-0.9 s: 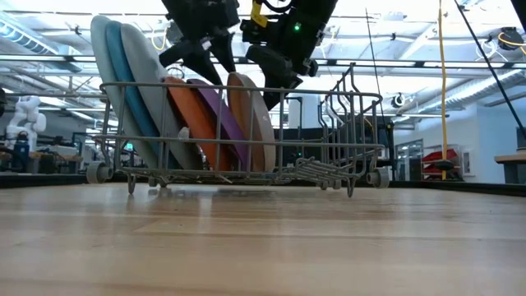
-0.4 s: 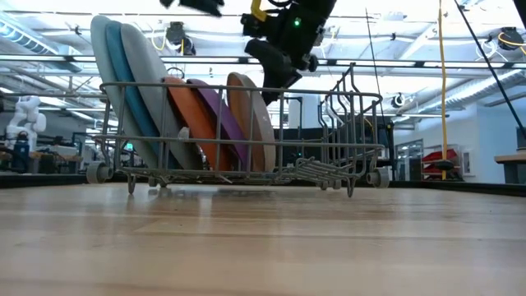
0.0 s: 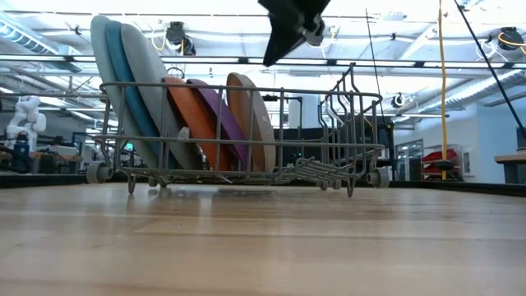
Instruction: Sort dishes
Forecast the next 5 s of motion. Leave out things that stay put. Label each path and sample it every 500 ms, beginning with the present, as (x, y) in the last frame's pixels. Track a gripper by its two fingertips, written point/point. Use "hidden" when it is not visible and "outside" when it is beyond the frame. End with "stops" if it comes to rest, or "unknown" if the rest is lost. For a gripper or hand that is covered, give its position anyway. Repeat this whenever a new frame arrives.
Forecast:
pale green plate: (126, 95) (126, 95) (126, 95) (126, 95) (126, 95) (132, 98) (138, 102) (144, 106) stops
teal plate: (142, 98) (142, 98) (142, 98) (142, 98) (142, 98) (147, 101) (153, 105) (158, 109) stops
light gray plate: (160, 99) (160, 99) (160, 99) (160, 99) (160, 99) (165, 102) (169, 105) (173, 109) stops
orange plate: (199, 124) (199, 124) (199, 124) (199, 124) (199, 124) (202, 126) (205, 128) stops
robot's left gripper: outside outside outside outside outside (115, 7)/(115, 7) (117, 28)/(117, 28) (117, 54)/(117, 54) stops
robot's right gripper: (266, 66)/(266, 66) outside outside outside (423, 41)/(423, 41) (424, 65)/(424, 65) (423, 77)/(423, 77) stops

